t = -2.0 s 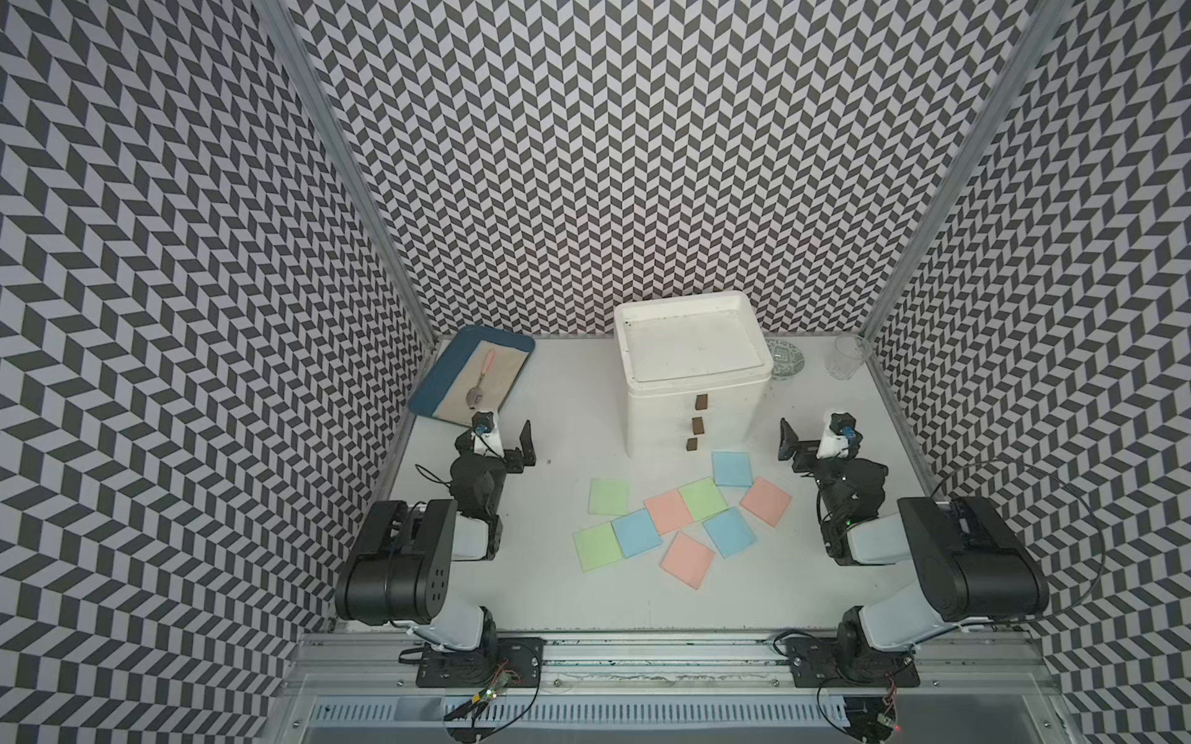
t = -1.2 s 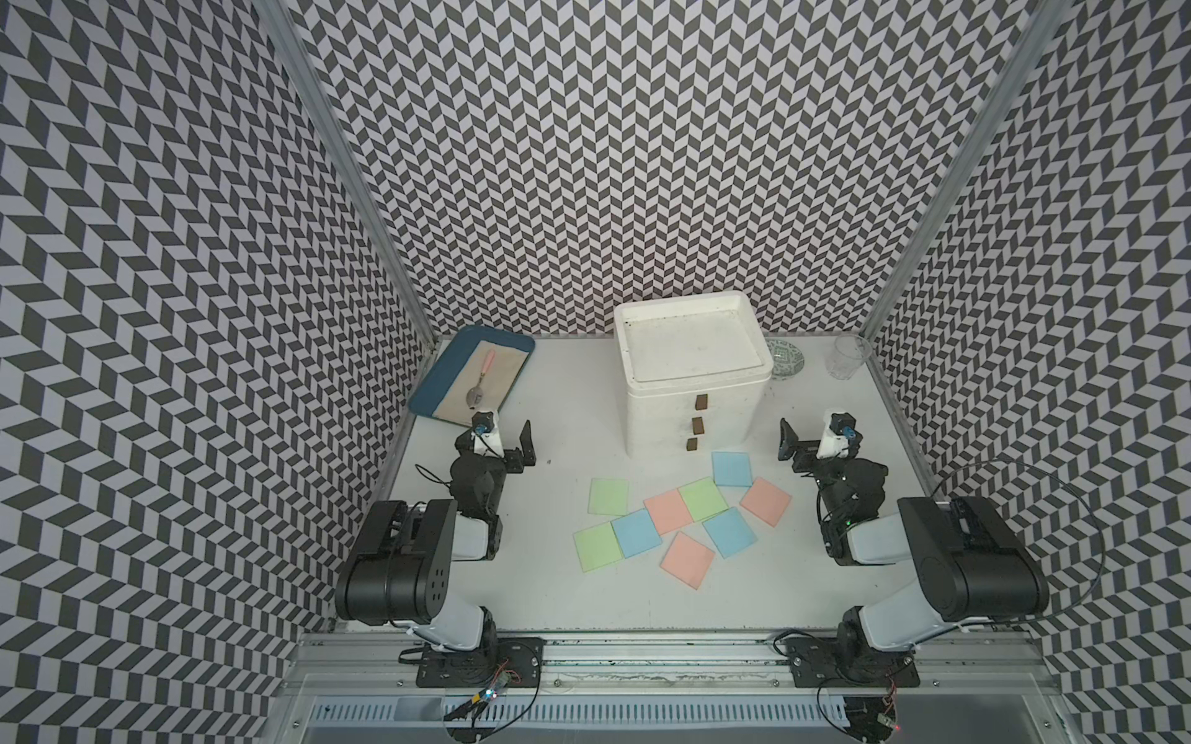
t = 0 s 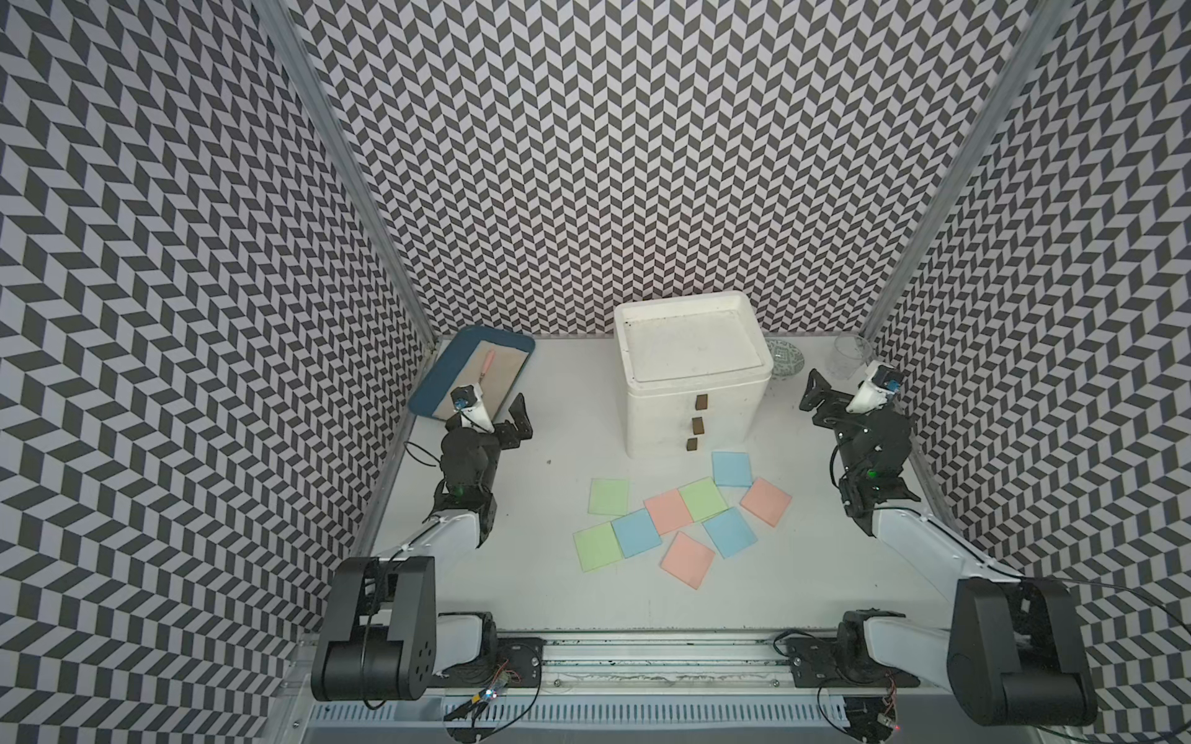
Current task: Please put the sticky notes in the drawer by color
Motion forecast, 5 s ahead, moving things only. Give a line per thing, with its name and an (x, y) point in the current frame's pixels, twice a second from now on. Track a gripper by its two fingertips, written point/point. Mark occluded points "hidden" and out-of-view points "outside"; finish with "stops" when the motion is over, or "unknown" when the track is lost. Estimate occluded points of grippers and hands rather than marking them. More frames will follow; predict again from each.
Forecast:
white drawer cabinet: (692, 370) (691, 370) (683, 370) (668, 368) stops
white drawer with brown handle: (689, 420) (687, 420) (680, 420) (666, 418) (670, 418) (670, 418) (671, 417) (673, 416) (674, 414) (680, 430) (686, 448)
pink sticky note pad: (765, 500) (765, 500) (765, 500) (765, 500) hidden (765, 500) (765, 500) (765, 500) (765, 500) (771, 510) (782, 525)
robot's left gripper: (477, 403)/(522, 397) (567, 392)/(600, 390) (607, 425)/(640, 426) (603, 425)/(637, 427) (607, 428)/(640, 430) (608, 428)/(640, 431) (608, 429)/(640, 431) (613, 432)/(643, 434) stops
robot's right gripper: (811, 371)/(857, 383) (781, 357)/(802, 371) (738, 366)/(752, 378) (740, 383)/(764, 390) (677, 478)/(701, 478) (660, 441)/(679, 443) (663, 441)/(683, 445) (662, 439)/(680, 443) (678, 437)/(680, 437) (685, 458)/(687, 458) (692, 484)/(693, 484)

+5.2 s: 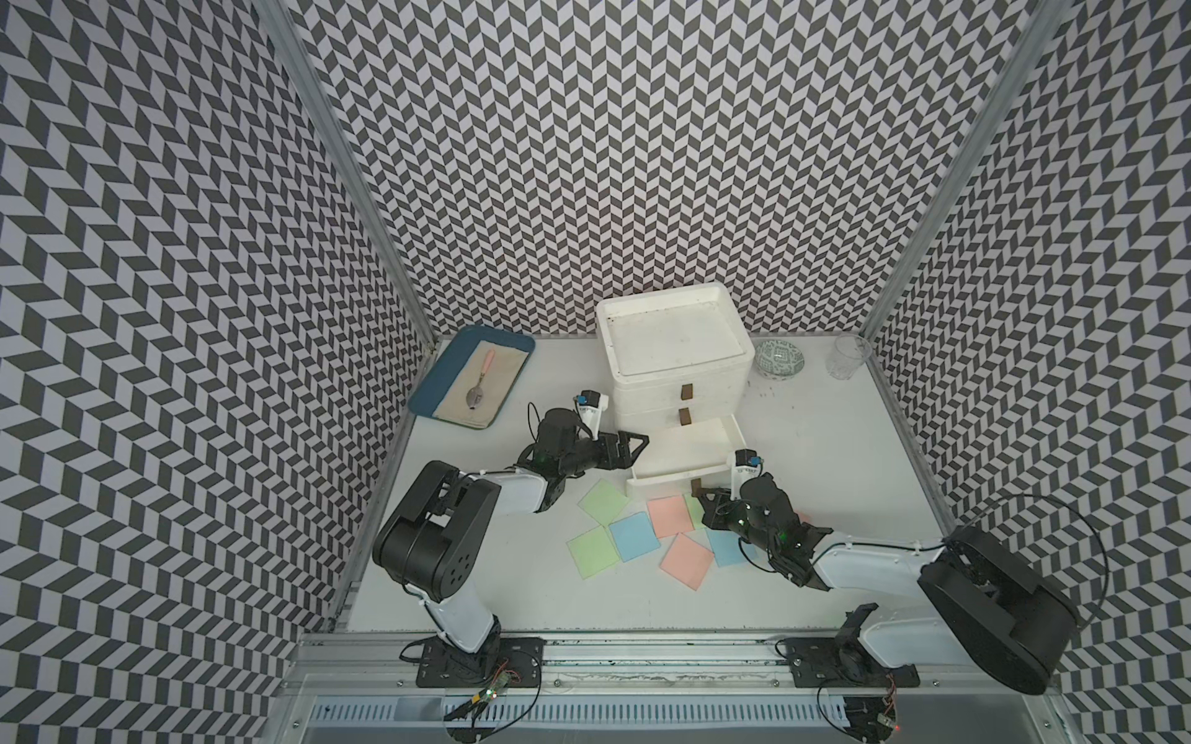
pink sticky note pad: (785, 530) (785, 530) (785, 530) (784, 529) (782, 528) hidden (776, 482) (733, 434) (698, 438) (694, 456) (694, 456)
robot's right gripper: (696, 493)/(698, 493) (694, 481)/(715, 484) (761, 480)/(794, 498) (768, 523)/(812, 545) (764, 526)/(808, 545) (766, 526)/(800, 542) (772, 475)/(797, 488) (709, 444)/(735, 450) (687, 438)/(730, 442) (660, 532)/(703, 515) (666, 586)/(707, 559)

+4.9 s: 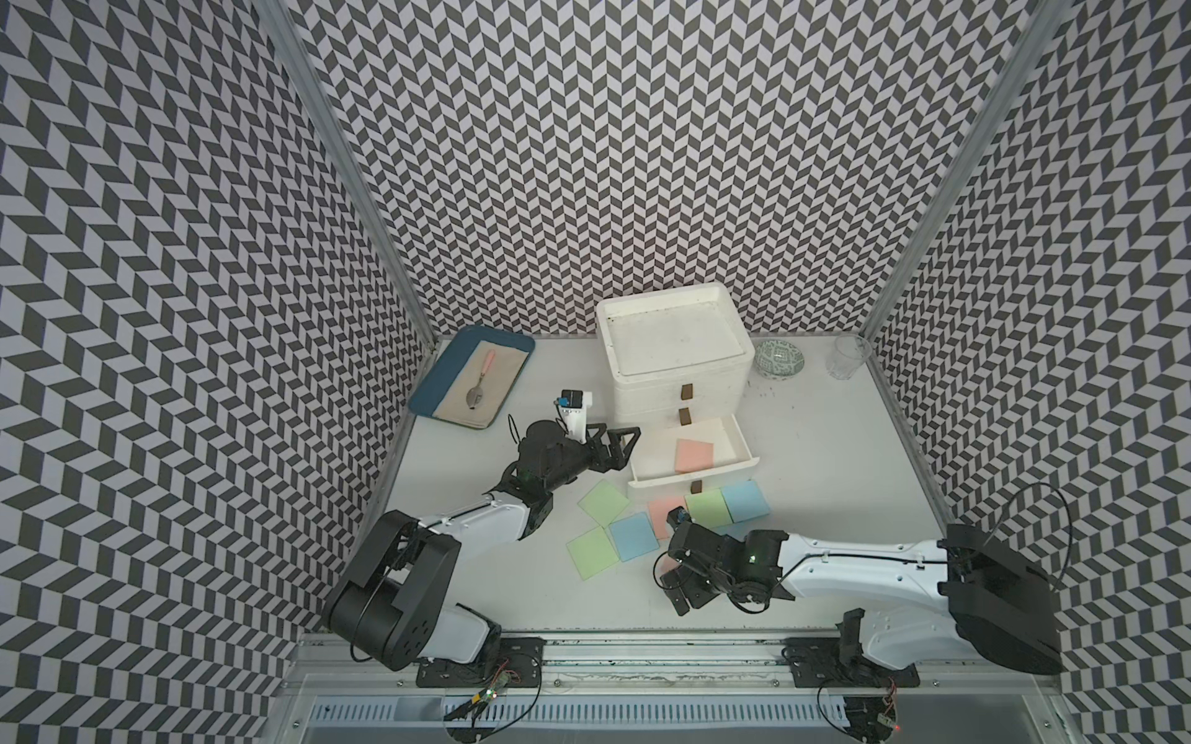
pink sticky note pad: (687, 562) (687, 562) (687, 562) (687, 562) hidden hidden hidden hidden (681, 434) (667, 425) (667, 432)
robot's left gripper: (607, 426)/(640, 431) (607, 427)/(639, 432) (607, 427)/(639, 432) (607, 428)/(639, 432) (607, 428)/(639, 432) (604, 423)/(637, 429) (617, 415)/(644, 424) (675, 431)/(689, 441) (685, 434)/(691, 438) (658, 421)/(659, 421) (658, 427)/(659, 427)
robot's right gripper: (666, 589)/(707, 563) (664, 576)/(705, 547) (664, 580)/(704, 552) (654, 597)/(694, 568) (656, 604)/(691, 578) (662, 575)/(695, 556) (691, 450)/(724, 446) (677, 455)/(707, 442) (675, 458)/(704, 442) (688, 445)/(723, 430) (695, 446)/(701, 439)

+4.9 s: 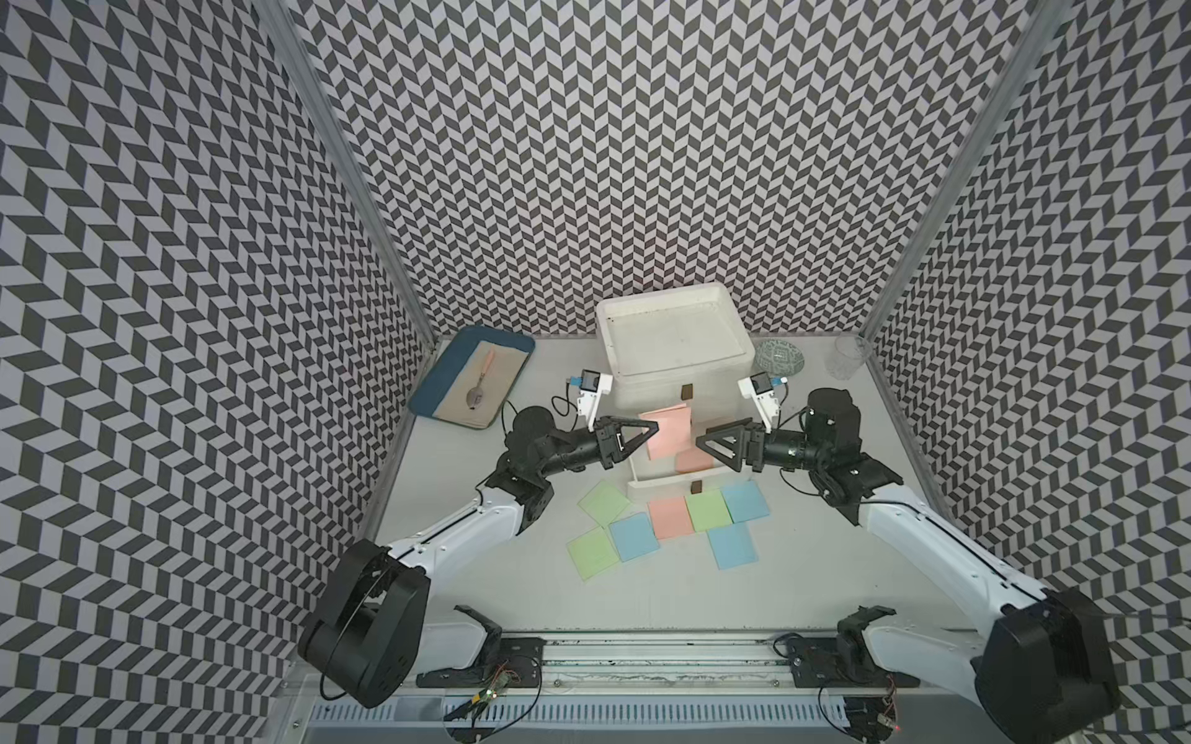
pink sticky note pad: (666, 432) (675, 434) (679, 436) (677, 437) (671, 449) (657, 459) stops
pink sticky note pad: (670, 515) (670, 515) (670, 515) (670, 515) (670, 515) (670, 515) (670, 516) (670, 519) (672, 532) (678, 573) (687, 571)
robot's left gripper: (657, 426)/(658, 426) (665, 426)/(666, 426) (664, 426)/(666, 429) (624, 427)/(639, 429) (621, 447)/(639, 452) (610, 443)/(631, 450) stops
robot's right gripper: (697, 441)/(706, 433) (698, 452)/(695, 445) (696, 450)/(696, 449) (690, 450)/(692, 450) (681, 463)/(684, 464) (673, 453)/(696, 453) (667, 515)/(694, 502) (646, 515)/(669, 503) (650, 528)/(673, 518) (662, 581)/(687, 569) (672, 582)/(718, 568)

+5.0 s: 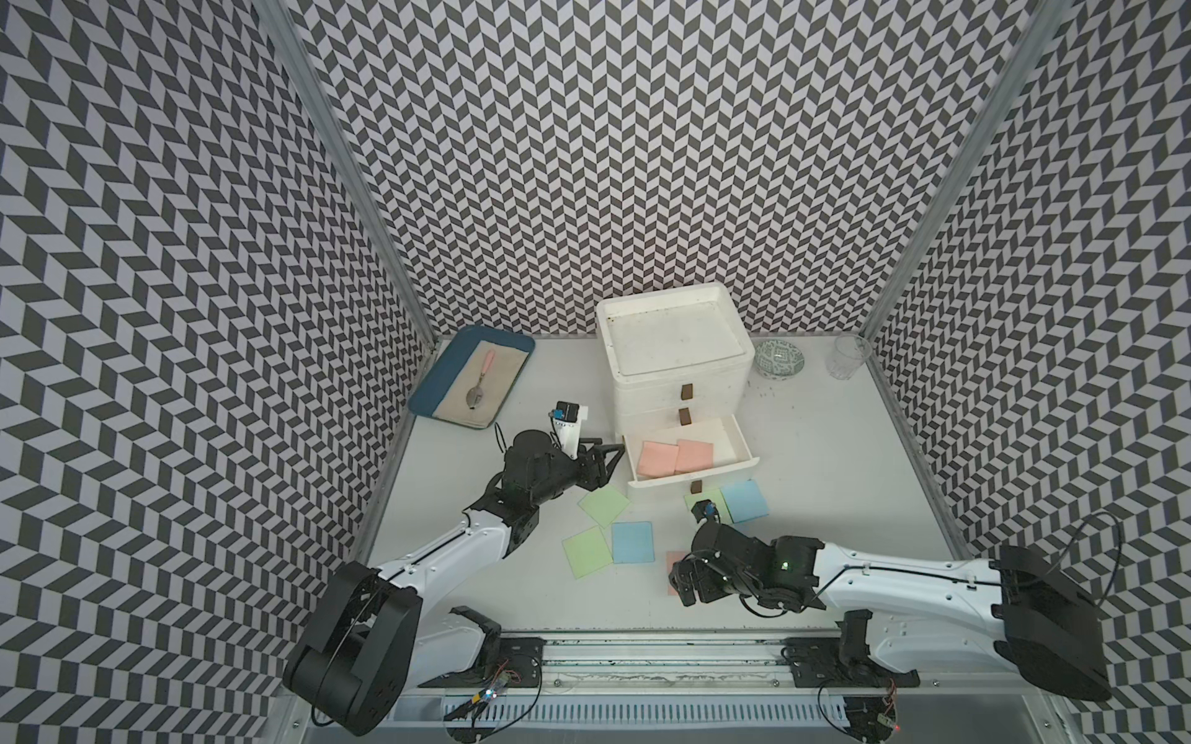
pink sticky note pad: (687, 571) hidden hidden hidden (674, 474) (674, 461) (673, 454) (661, 445) (659, 441) (665, 445) (670, 445)
robot's left gripper: (603, 442)/(624, 449) (603, 442)/(624, 449) (603, 440)/(624, 448) (603, 441)/(624, 449) (616, 446)/(634, 454) (647, 450)/(657, 452) (668, 447)/(668, 447) (642, 431)/(643, 430) (644, 428)/(644, 428) (658, 437)/(658, 437) (644, 436)/(650, 436)
robot's right gripper: (671, 579)/(716, 565) (656, 583)/(705, 574) (658, 583)/(701, 573) (663, 580)/(700, 571) (652, 508)/(688, 498) (665, 471)/(700, 459) (659, 469)/(694, 454) (701, 421)/(729, 419) (686, 454)/(690, 454) stops

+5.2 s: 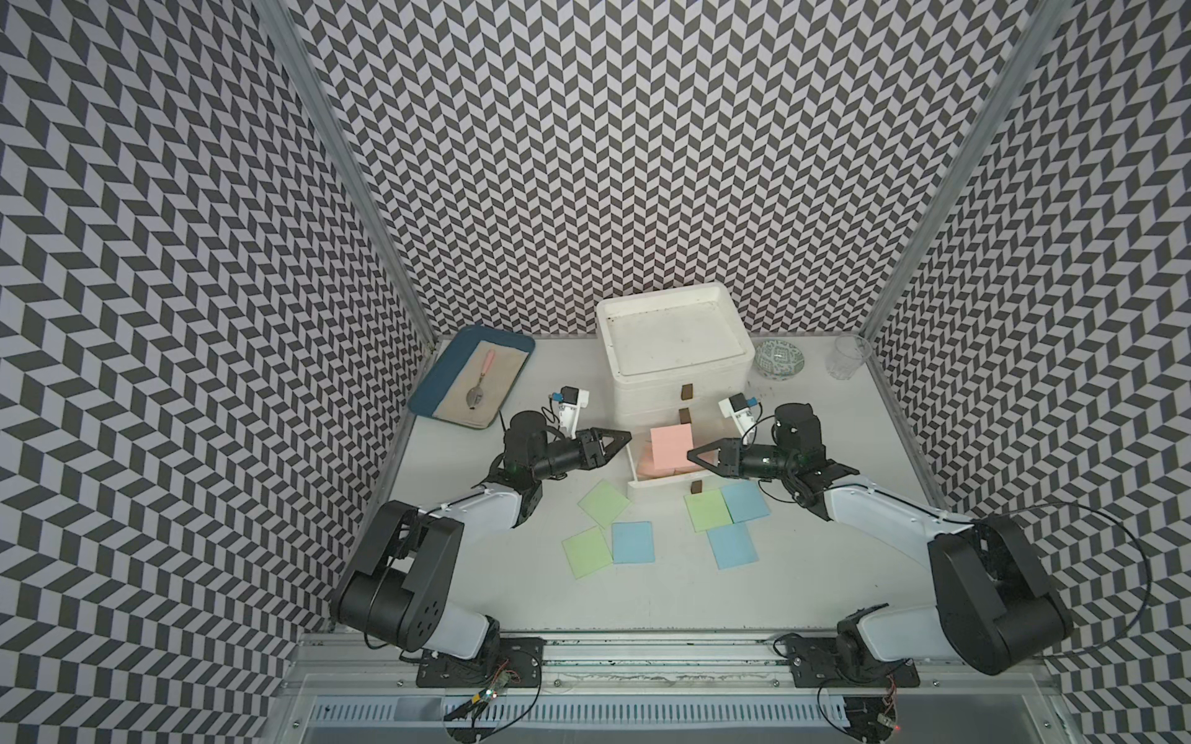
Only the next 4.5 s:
white drawer with brown handle: (689, 454) (689, 454) (689, 454) (689, 454) (689, 454) (689, 454) (689, 454) (686, 449) (682, 439) (677, 428)
pink sticky note pad: (694, 456) (694, 456) (694, 456) (694, 456) (694, 456) (694, 456) (694, 456) (692, 450) (687, 438) (683, 426)
pink sticky note pad: (657, 459) (657, 459) (657, 459) (657, 459) (657, 459) (657, 459) (657, 459) (655, 454) (650, 442) (646, 432)
robot's left gripper: (622, 437)/(631, 436) (603, 443)/(618, 443) (593, 439)/(610, 440) (593, 439)/(610, 441) (588, 426)/(607, 424) (586, 340)/(607, 334) (603, 351)/(624, 345) (605, 352)/(626, 347) stops
robot's right gripper: (688, 455)/(689, 455) (693, 457)/(695, 457) (695, 455)/(700, 456) (707, 436)/(724, 436) (706, 513)/(725, 510) (693, 500)/(711, 497) (689, 499)/(708, 497) (687, 483)/(705, 482) (678, 462)/(696, 463) (667, 445)/(683, 448)

